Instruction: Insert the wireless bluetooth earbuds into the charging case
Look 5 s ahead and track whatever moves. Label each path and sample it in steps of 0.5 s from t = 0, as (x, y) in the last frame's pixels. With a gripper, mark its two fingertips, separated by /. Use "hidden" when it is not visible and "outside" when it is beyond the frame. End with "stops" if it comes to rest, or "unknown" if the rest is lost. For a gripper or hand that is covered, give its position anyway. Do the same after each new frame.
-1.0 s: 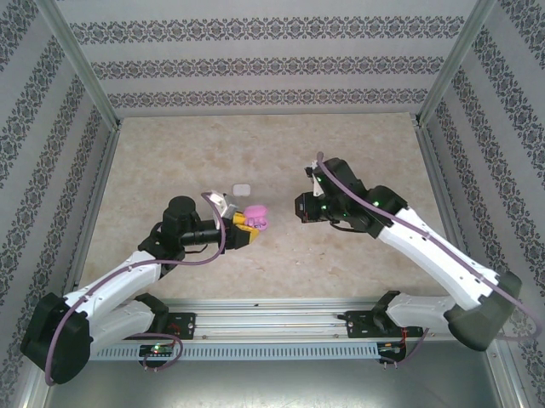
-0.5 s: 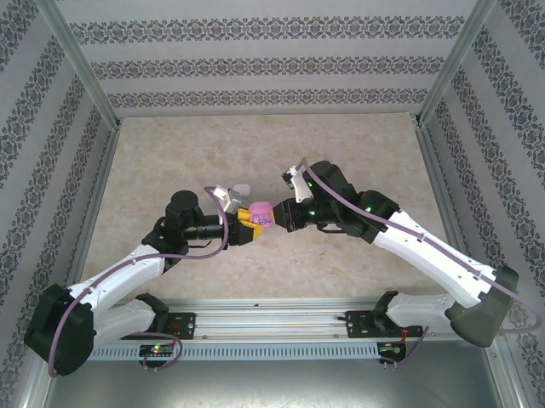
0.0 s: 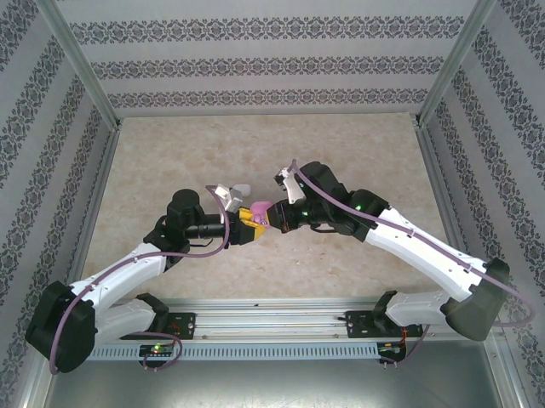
pink earbud charging case: (261, 214) (262, 214) (263, 213) (264, 212) (266, 212) (267, 205) (268, 199) (269, 194) (271, 191) (266, 202) (238, 218)
robot's left gripper: (261, 220)/(264, 227) (261, 221)/(264, 228) (262, 219)/(264, 226) (263, 219)/(265, 226) (264, 215)/(267, 223) (266, 209)/(269, 216) (267, 200)/(270, 207) (267, 195)/(271, 205) (262, 194)/(270, 210) (222, 197)/(240, 209) (203, 206)/(225, 214)
robot's right gripper: (268, 217)/(269, 216) (264, 220)/(270, 218) (266, 216)/(274, 214) (275, 194)/(286, 192) (265, 198)/(278, 199) (265, 198)/(275, 206) (263, 192)/(268, 200) (265, 187)/(268, 194) (273, 180)/(275, 187) (271, 201)/(275, 207) (236, 212)/(241, 216)

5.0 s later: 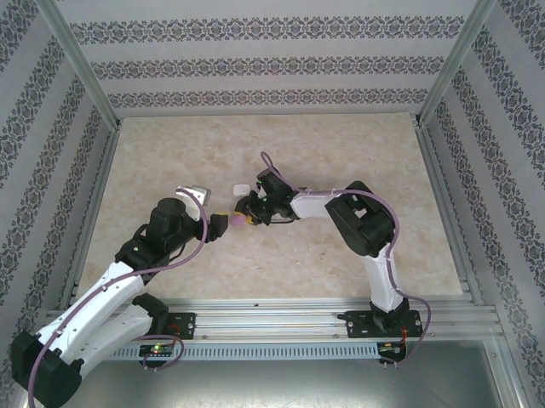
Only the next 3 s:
robot's left gripper: (203, 205)/(225, 214) (196, 205)/(219, 213) (167, 199)/(199, 203) (158, 201)/(189, 202) (147, 209)/(179, 207) (149, 202)/(180, 199) (162, 183)/(191, 184)
robot's right gripper: (237, 212)/(241, 216) (237, 209)/(247, 217) (271, 190)/(295, 197) (347, 203)/(378, 210) (367, 193)/(399, 199) (362, 190)/(391, 194) (355, 183)/(384, 185)

